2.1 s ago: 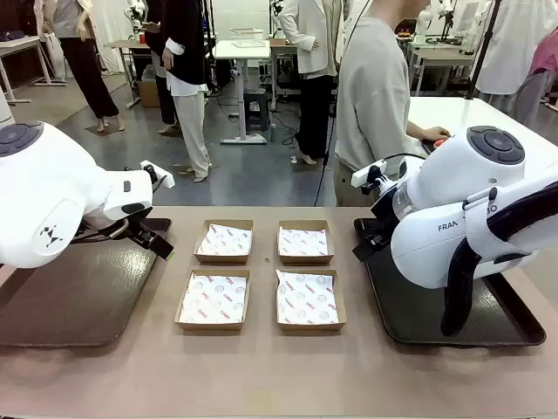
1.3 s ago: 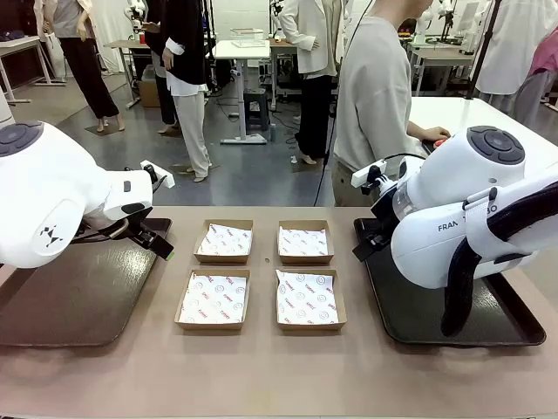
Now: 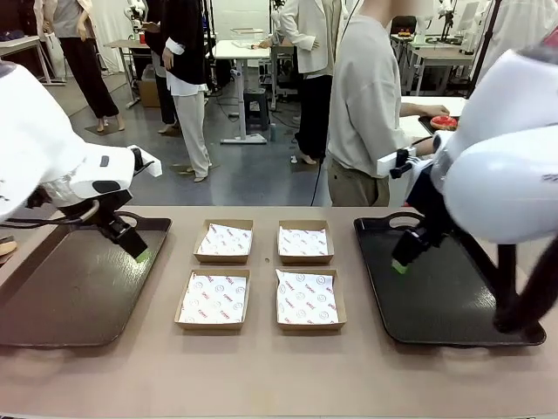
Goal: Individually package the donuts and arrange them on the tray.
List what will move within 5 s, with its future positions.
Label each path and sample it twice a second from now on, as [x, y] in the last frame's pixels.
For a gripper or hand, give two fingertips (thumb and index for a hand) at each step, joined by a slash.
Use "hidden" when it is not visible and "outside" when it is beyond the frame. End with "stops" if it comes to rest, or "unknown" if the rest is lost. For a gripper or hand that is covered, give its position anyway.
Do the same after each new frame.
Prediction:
yellow frosted donut: hidden [460, 113] [437, 127] [384, 133] [341, 140] [312, 150] [283, 160] [276, 167] [271, 176] [276, 175] [284, 172]
dark donut with white drizzle and sprinkles: hidden [463, 122] [418, 135] [356, 136] [306, 139] [274, 147] [243, 155] [232, 163] [225, 172] [230, 172] [238, 169]
red frosted donut: [444, 124] [430, 111] [410, 120] [368, 124] [334, 130] [311, 138] [289, 147] [282, 153] [275, 159] [280, 158] [287, 156]
chocolate frosted donut: [448, 132] [431, 120] [393, 127] [341, 127] [301, 130] [277, 137] [252, 144] [242, 150] [233, 157] [238, 156] [246, 153]
small black serving tray: [459, 130] [447, 120] [418, 133] [366, 136] [324, 141] [296, 150] [268, 159] [259, 166] [253, 174] [258, 173] [266, 171]
hand on the left: [453, 142]/[458, 148] [452, 131]/[454, 137] [390, 137]/[386, 144] [327, 133]/[322, 140] [277, 134]/[272, 140] [247, 141]/[242, 147] [217, 148]/[211, 153] [203, 156]/[196, 162] [193, 165]/[186, 170] [198, 164]/[191, 170] [206, 161]/[199, 167]
hand on the right: [443, 115]/[450, 113] [440, 104]/[447, 106] [435, 115]/[445, 120] [398, 127]/[407, 131] [367, 139]/[375, 141] [344, 150]/[353, 153] [322, 161]/[331, 164] [318, 168]/[327, 169] [315, 173]/[323, 174] [320, 172]/[328, 173] [327, 169]/[335, 172]
robot's left gripper: [141, 258]/[113, 235] [126, 267]/[98, 243] [134, 235]/[112, 226] [72, 176]/[85, 203] [26, 192]/[36, 229] [8, 199]/[12, 236] [8, 203]/[9, 240] stops
robot's right gripper: [432, 246]/[400, 269] [456, 253]/[421, 277] [457, 245]/[429, 245] [494, 230]/[497, 193] [523, 255]/[533, 217] [535, 268]/[540, 234] stops

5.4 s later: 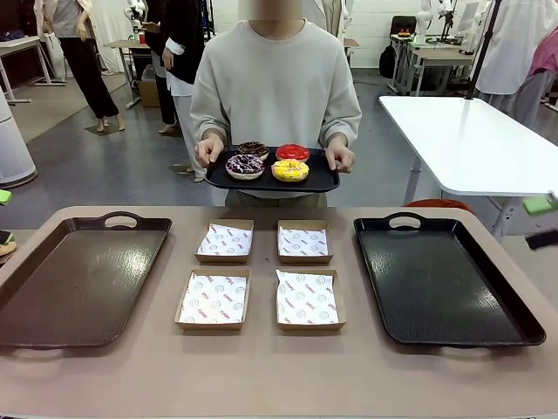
paper-lined cardboard box: [310, 299] [310, 299] [310, 299] [310, 299] [310, 299] [310, 299] [310, 299] [310, 299] [310, 300] [309, 294] [313, 265]
hand on the left: [213, 159]/[206, 165] [219, 159]/[212, 164] [223, 160]/[215, 164] [222, 159]/[215, 162] [221, 158]/[214, 161] [221, 158]/[214, 161] [220, 159]/[214, 161] [221, 159]/[214, 161] [220, 157]/[213, 160] [219, 154]/[212, 158] [216, 146]/[208, 153]
robot's right gripper: [529, 245]/[526, 211] [434, 212]/[395, 183] [379, 240]/[337, 227] [373, 273]/[329, 269] [377, 280]/[333, 277] [377, 281]/[333, 278] [370, 291]/[326, 287] [357, 291]/[314, 288] [337, 301]/[325, 300] [333, 300]/[330, 299] [332, 297]/[332, 297]

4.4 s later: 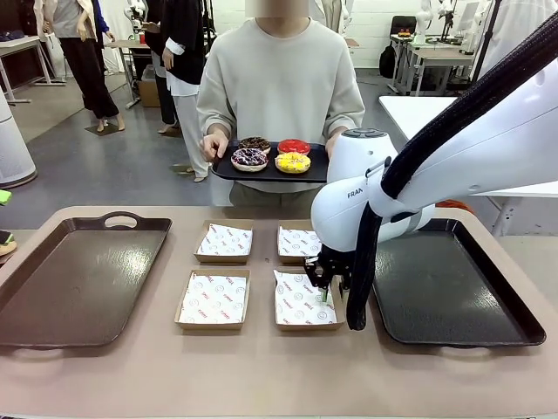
paper-lined cardboard box: [309, 300] [312, 271] [316, 241] [319, 211] [316, 185] [315, 181] [316, 182] [317, 182] [317, 183] [316, 184] [349, 182]
yellow frosted donut: [292, 163] [292, 162] [291, 160] [291, 159] [288, 158] [286, 152] [284, 134] [308, 163] [314, 177] [314, 183] [343, 182]
dark donut with white drizzle and sprinkles: [249, 160] [249, 158] [248, 157] [247, 156] [245, 158] [246, 161] [248, 161] [248, 164] [248, 166] [248, 167] [236, 168]
red frosted donut: [294, 148] [293, 146] [292, 144] [291, 143] [290, 145] [291, 148] [292, 148] [292, 151] [292, 152] [293, 152] [282, 154]
chocolate frosted donut: [255, 146] [254, 144] [253, 143] [252, 142] [251, 143] [252, 146] [253, 146] [252, 150] [252, 151] [253, 152] [242, 153]
small black serving tray: [276, 161] [275, 160] [274, 159] [273, 158] [272, 159] [273, 162] [274, 162] [274, 165] [274, 166] [274, 167] [263, 168]
hand on the left: [220, 155]/[213, 159] [216, 148]/[209, 154] [213, 140]/[205, 149] [222, 139]/[222, 145] [271, 158]/[301, 147] [272, 156]/[302, 148] [266, 141]/[302, 130] [284, 172]/[323, 161] [260, 163]/[276, 162] [223, 141]/[212, 152] [206, 163]/[198, 169]
hand on the right: [330, 159]/[338, 162] [330, 157]/[338, 161] [329, 156]/[337, 159] [329, 155]/[336, 158] [328, 155]/[336, 158] [328, 157]/[336, 160] [329, 157]/[336, 161] [329, 159]/[337, 163] [329, 160]/[337, 163] [329, 160]/[337, 163] [319, 162]/[329, 166]
robot's left gripper: [7, 203]/[9, 240] [7, 203]/[9, 240] [7, 203]/[9, 240] [7, 203]/[9, 240] [7, 203]/[9, 240] [7, 203]/[9, 240] [7, 203]/[9, 240] [7, 203]/[9, 240] [7, 203]/[9, 240] [7, 203]/[9, 240] [42, 192]/[29, 222]
robot's right gripper: [332, 300]/[331, 300] [332, 298]/[331, 298] [340, 268]/[339, 268] [353, 192]/[352, 192] [347, 177]/[347, 177] [343, 173]/[342, 173] [345, 175]/[345, 175] [345, 175]/[345, 175] [345, 175]/[345, 175] [345, 175]/[344, 175] [379, 168]/[379, 168]

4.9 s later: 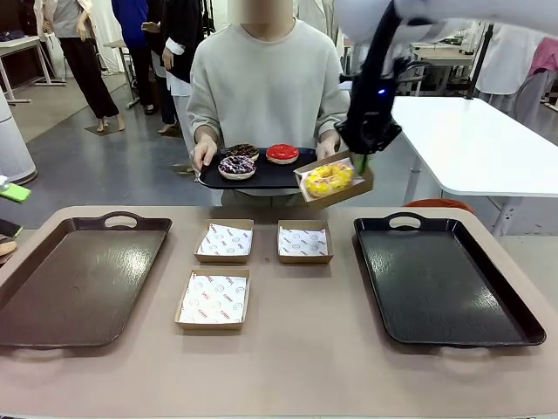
paper-lined cardboard box: [334, 180] [410, 190] [425, 243] [424, 246] [424, 249] [424, 251] [423, 254] [422, 263] [423, 274] [425, 284] [425, 289]
yellow frosted donut: [329, 180] [399, 189] [416, 244] [416, 247] [415, 250] [415, 251] [414, 255] [413, 265] [415, 274] [417, 284] [417, 289]
dark donut with white drizzle and sprinkles: [237, 168] [233, 168] [238, 164] [242, 162] [245, 161] [248, 160] [246, 161] [244, 159] [246, 157] stops
red frosted donut: [282, 154] [279, 155] [282, 152] [286, 151] [291, 150] [293, 150] [292, 149] [290, 147] [292, 146] stops
chocolate frosted donut: [242, 153] [239, 154] [242, 151] [246, 149] [250, 148] [253, 147] [252, 147] [250, 146] [252, 145] stops
small black serving tray: [263, 168] [261, 168] [265, 166] [269, 165] [272, 163] [275, 163] [273, 163] [271, 161] [273, 160] stops
hand on the left: [207, 163]/[199, 169] [202, 164]/[194, 169] [206, 161]/[198, 168] [210, 159]/[203, 165] [215, 157]/[207, 162] [217, 156]/[210, 161] [216, 156]/[209, 161] [213, 154]/[206, 160] [216, 154]/[209, 159] stops
hand on the right: [320, 161]/[329, 165] [317, 166]/[328, 170] [321, 163]/[331, 168] [325, 163]/[335, 167] [328, 162]/[338, 167] [330, 162]/[340, 167] [329, 161]/[339, 168] [327, 157]/[336, 165] [329, 154]/[339, 163] stops
robot's left gripper: [28, 199]/[20, 231] [116, 202]/[81, 218] [183, 254]/[139, 256] [201, 274]/[158, 273] [202, 282]/[161, 279] [202, 282]/[161, 279] [202, 282]/[161, 279] [197, 289]/[155, 286] [200, 288]/[158, 286] [204, 294]/[163, 293] [205, 296]/[164, 295]
robot's right gripper: [365, 170]/[365, 170] [440, 188]/[440, 188] [454, 237]/[453, 237] [452, 245]/[452, 245] [452, 245]/[452, 245] [452, 245]/[452, 245] [452, 245]/[452, 245] [448, 259]/[448, 259] [450, 274]/[450, 274] [454, 276]/[453, 276] [455, 283]/[454, 283]

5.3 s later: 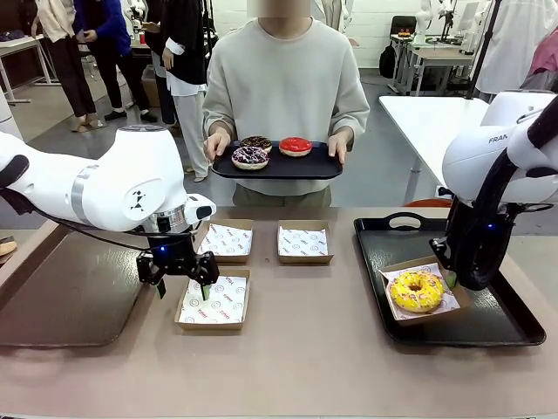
paper-lined cardboard box: [425, 291] [422, 294] [423, 298] stops
paper-lined cardboard box: [214, 299] [214, 299] [214, 299] [213, 294] [213, 279] [212, 265] [217, 230] [226, 196] [228, 187] stops
dark donut with white drizzle and sprinkles: [250, 158] [250, 158] [248, 158] [247, 158] [247, 158] [247, 157] [245, 157] [246, 158] [248, 155] [248, 152] [242, 166]
hand on the left: [219, 155]/[212, 160] [218, 155]/[212, 160] [218, 155]/[211, 160] [217, 154]/[210, 159] [217, 154]/[210, 159] [216, 153]/[209, 158] [217, 147]/[208, 154] [223, 136]/[218, 142] [237, 157]/[267, 147] [237, 155]/[268, 150] [226, 168]/[249, 171]
hand on the right: [332, 155]/[342, 162] [331, 155]/[341, 163] [330, 154]/[340, 163] [328, 154]/[338, 162] [327, 154]/[337, 160] [326, 154]/[335, 158] stops
robot's left gripper: [206, 298]/[165, 296] [206, 299]/[165, 298] [191, 300]/[185, 300] [195, 303]/[180, 302] [190, 301]/[189, 301] [188, 285]/[187, 285] [188, 228]/[187, 228] [200, 189]/[199, 189] [201, 183]/[201, 183] stops
robot's right gripper: [453, 285]/[453, 285] [451, 291]/[450, 291] [472, 289]/[432, 285] [468, 290]/[435, 287] [476, 283]/[431, 279] [480, 269]/[441, 258] [556, 237]/[549, 198] outside outside stops

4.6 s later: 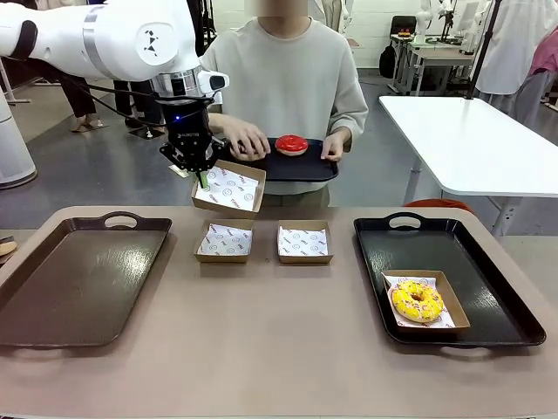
paper-lined cardboard box: [228, 189] [229, 190] [229, 191] [229, 190] [228, 190] [202, 191] [168, 192] [134, 193] [87, 230] [71, 246] [71, 248]
dark donut with white drizzle and sprinkles: [248, 151] [240, 169] [233, 188] [234, 188] [235, 188] [209, 189] [177, 190] [146, 192] [99, 230] [83, 246] [84, 248]
hand on the left: [237, 155]/[269, 151] [224, 172]/[244, 176] [210, 189]/[220, 201] [230, 150]/[243, 142] [215, 145]/[213, 148] [209, 148]/[203, 155] [207, 151]/[200, 157] [205, 154]/[197, 160] [212, 150]/[204, 157] [216, 148]/[208, 155] [218, 148]/[211, 155]
robot's left gripper: [203, 185]/[203, 185] [203, 185]/[203, 185] [203, 185]/[203, 185] [203, 185]/[203, 185] [203, 185]/[203, 185] [203, 185]/[203, 185] [191, 172]/[190, 172] [110, 190]/[109, 190] [53, 222]/[53, 222] [44, 244]/[43, 244] [44, 240]/[43, 239]
robot's right gripper: outside outside outside outside outside outside outside [470, 158]/[456, 116] [398, 178]/[369, 154] [370, 196]/[338, 177] [370, 196]/[338, 177]

